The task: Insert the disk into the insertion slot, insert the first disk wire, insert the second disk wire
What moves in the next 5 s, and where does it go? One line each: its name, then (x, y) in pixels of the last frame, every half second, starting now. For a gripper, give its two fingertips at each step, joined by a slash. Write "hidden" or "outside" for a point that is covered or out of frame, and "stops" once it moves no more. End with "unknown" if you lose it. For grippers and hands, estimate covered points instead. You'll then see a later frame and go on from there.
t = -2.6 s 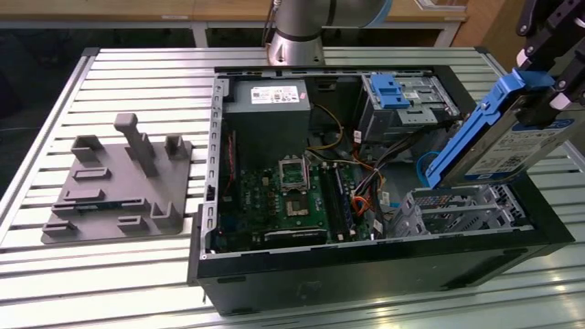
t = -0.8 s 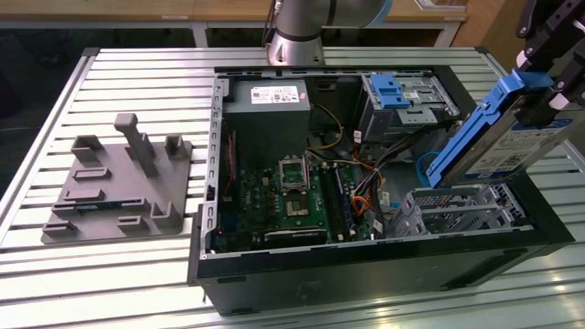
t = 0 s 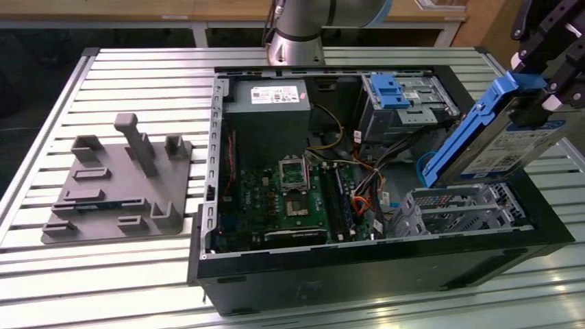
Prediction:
hard disk in blue caddy: (508, 132) (510, 132) (511, 133) (510, 133) (509, 135) (507, 137) (506, 138) (505, 139) (504, 141) stops
gripper: (501, 97)/(516, 119) (503, 99)/(519, 120) (504, 100)/(519, 121) (503, 101)/(518, 122) (502, 103)/(517, 125) (500, 106)/(515, 127) (498, 108)/(513, 130) (497, 110)/(512, 131) (497, 110)/(511, 132) stops

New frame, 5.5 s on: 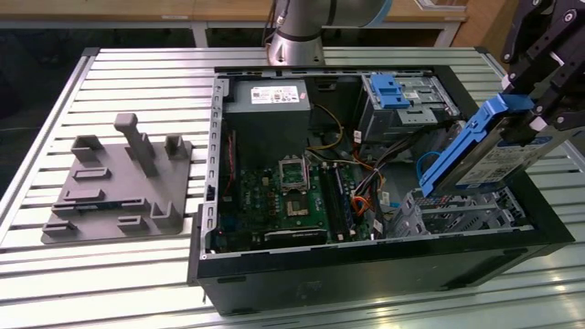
hard disk in blue caddy: (501, 144) (500, 145) (498, 146) (497, 147) (496, 148) (495, 150) (493, 151) (493, 152) stops
gripper: (493, 116)/(507, 137) (491, 118)/(505, 139) (490, 119)/(504, 140) (489, 121)/(503, 142) (488, 123)/(501, 144) (487, 124)/(500, 145) (486, 126)/(499, 147) (485, 127)/(498, 148) (485, 129)/(498, 149) stops

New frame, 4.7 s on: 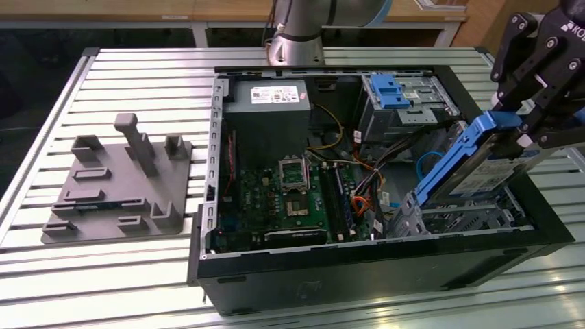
hard disk in blue caddy: (492, 155) (490, 157) (488, 159) (486, 162) (481, 169) (467, 186) (453, 202) (439, 219) (433, 226) stops
gripper: (484, 131)/(497, 152) (482, 133)/(495, 154) (480, 136)/(493, 156) (478, 139)/(490, 160) (475, 143)/(487, 164) (471, 149)/(483, 170) (468, 155)/(479, 176) (466, 150)/(483, 181) stops

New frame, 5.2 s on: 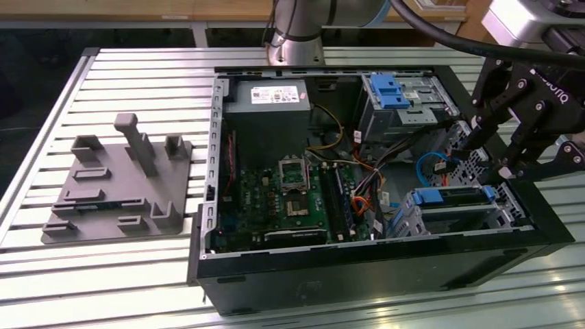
gripper: (466, 150)/(483, 182) (466, 151)/(483, 182) (465, 150)/(482, 181) (464, 151)/(482, 180) (457, 139)/(474, 167) (449, 129)/(464, 154) (451, 130)/(466, 155) (450, 132)/(463, 156) (443, 124)/(455, 146) (445, 120)/(457, 141) (459, 124)/(473, 144)

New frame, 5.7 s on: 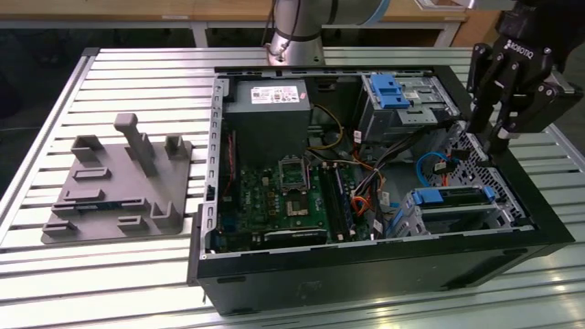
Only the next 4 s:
gripper: (472, 135)/(489, 153) (470, 136)/(487, 154) (467, 141)/(484, 159) (465, 145)/(480, 163) (464, 151)/(473, 162) (463, 156)/(470, 164) (457, 148)/(464, 155) stops

